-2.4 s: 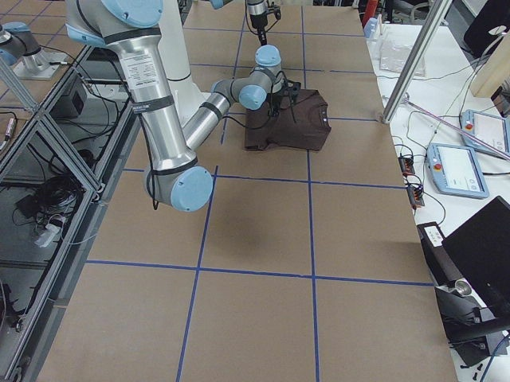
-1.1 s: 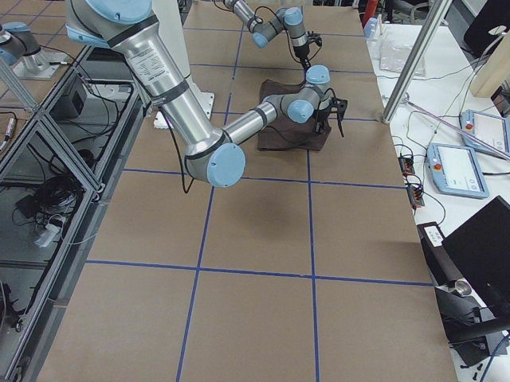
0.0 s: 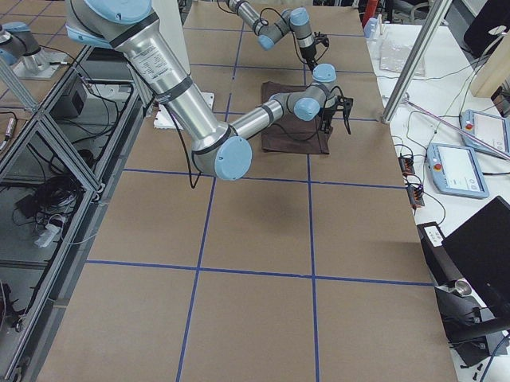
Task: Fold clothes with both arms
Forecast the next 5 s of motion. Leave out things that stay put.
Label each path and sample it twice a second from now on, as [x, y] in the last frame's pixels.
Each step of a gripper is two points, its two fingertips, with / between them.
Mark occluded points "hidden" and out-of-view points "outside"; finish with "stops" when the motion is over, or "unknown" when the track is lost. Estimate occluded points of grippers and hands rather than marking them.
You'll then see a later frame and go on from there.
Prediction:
dark brown shirt: [296, 118] [296, 118] [296, 118] [296, 118] [296, 118] [291, 120] [277, 125] [240, 134] [232, 135] stops
robot's left gripper: [315, 77]/[316, 79] [313, 72]/[318, 79] [313, 71]/[318, 78] [313, 71]/[317, 78] [313, 71]/[317, 77] [313, 71]/[317, 77] [313, 71]/[317, 77] [313, 70]/[317, 76] [309, 71]/[313, 77] [272, 81]/[277, 87] [243, 88]/[251, 95]
robot's right gripper: [327, 130]/[326, 133] [315, 121]/[311, 135] [278, 130]/[273, 145] [266, 138]/[262, 151] [268, 143]/[264, 153] [265, 149]/[264, 149] [239, 147]/[239, 148] [185, 137]/[184, 138] [190, 126]/[186, 134] [241, 99]/[233, 116] [262, 92]/[253, 109]

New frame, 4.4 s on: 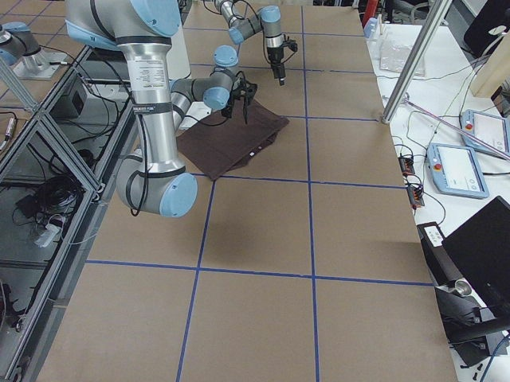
dark brown shirt: [232, 135] [232, 135] [232, 135] [232, 135] [232, 135] [232, 135] [232, 135] [237, 133] [242, 131] [249, 129] [267, 125]
robot's left gripper: [278, 80]/[283, 86] [244, 88]/[252, 95] [243, 89]/[251, 96] [244, 91]/[252, 98] [239, 94]/[246, 100] [238, 95]/[243, 101] [239, 97]/[241, 100] [239, 99]/[240, 100] [245, 97]/[246, 97] [274, 90]/[274, 90] [305, 92]/[305, 92]
robot's right gripper: [236, 102]/[227, 118] [261, 93]/[252, 110] [265, 90]/[256, 107] [265, 90]/[257, 107] [265, 90]/[257, 107] [266, 90]/[258, 107] [267, 92]/[259, 109] [268, 94]/[260, 111] [270, 94]/[261, 110] [271, 93]/[262, 110] [274, 96]/[265, 113]

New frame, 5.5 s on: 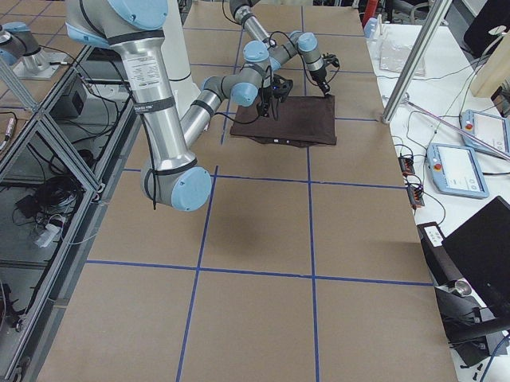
robot's left gripper: [327, 97]/[327, 97] [331, 97]/[331, 97] [334, 88]/[337, 92] [324, 74]/[329, 81] [315, 64]/[320, 70] [314, 64]/[318, 70] [313, 65]/[317, 71] [312, 66]/[316, 72] stops
robot's right gripper: [277, 100]/[267, 116] [277, 102]/[268, 118] [276, 104]/[268, 120] [265, 109]/[261, 123] [256, 115]/[254, 126] [249, 122]/[248, 132] [243, 127]/[241, 136] [243, 129]/[241, 138] [243, 130]/[241, 139] [244, 130]/[242, 139] [245, 133]/[243, 142]

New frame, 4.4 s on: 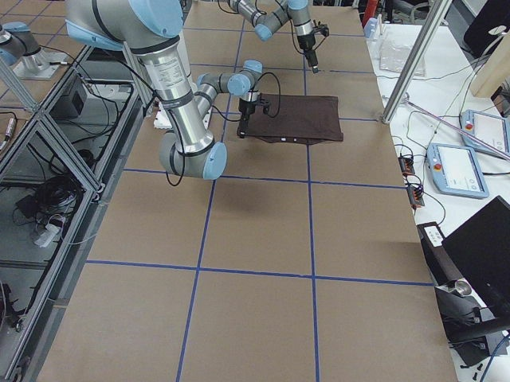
robot's left gripper: [311, 68]/[315, 74] [311, 68]/[315, 74] [308, 71]/[312, 77] [308, 71]/[311, 77] [308, 72]/[311, 78] [307, 71]/[311, 77] [291, 80]/[297, 85] [259, 88]/[268, 93] [244, 91]/[253, 97] [243, 90]/[252, 97] [239, 94]/[248, 101]
robot's right gripper: [243, 130]/[242, 138] [245, 133]/[243, 141] [247, 137]/[245, 146] [248, 139]/[246, 148] [250, 145]/[249, 154] [260, 138]/[259, 148] [270, 115]/[269, 129] [269, 104]/[269, 119] [270, 103]/[269, 117] [270, 99]/[269, 114] [269, 96]/[268, 112]

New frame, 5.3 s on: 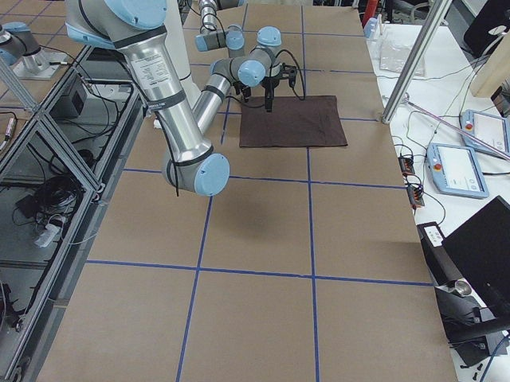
robot's left gripper: [238, 95]/[247, 102] [241, 98]/[246, 102] [244, 100]/[244, 100] [245, 94]/[245, 95] stops
robot's right gripper: [270, 96]/[269, 112] [271, 96]/[269, 112] [271, 96]/[269, 112] [270, 97]/[268, 113] [265, 98]/[258, 112] [255, 104]/[243, 116] [249, 118]/[236, 128] [255, 122]/[244, 133] [254, 127]/[244, 136] [254, 128]/[244, 138] [253, 131]/[243, 142]

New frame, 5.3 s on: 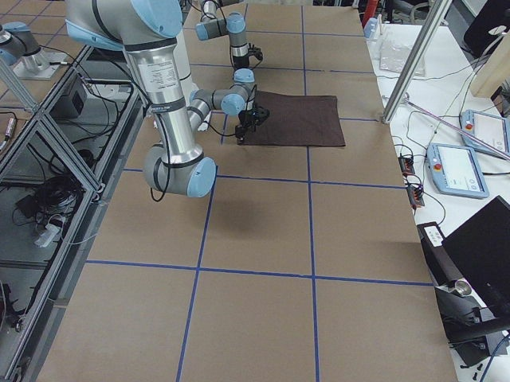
dark brown shirt: [290, 120] [290, 120] [290, 120] [290, 120] [290, 120] [289, 121] [288, 120] [278, 115] [268, 113] [270, 114] [278, 117]
robot's left gripper: [246, 91]/[246, 91] [246, 91]/[246, 91] [246, 91]/[246, 91] [246, 91]/[246, 91] [246, 91]/[247, 91] [246, 91]/[247, 91] [245, 89]/[246, 90] [232, 80]/[232, 80] [218, 74]/[218, 74] [246, 74]/[247, 74] [270, 80]/[270, 81]
robot's right gripper: [253, 132]/[243, 143] [252, 135]/[242, 145] [252, 135]/[242, 145] [251, 137]/[242, 145] [248, 136]/[243, 141] [246, 136]/[245, 136] [247, 127]/[246, 127] [240, 114]/[239, 114] [228, 103]/[227, 104] [252, 110]/[252, 111] [279, 117]/[279, 117]

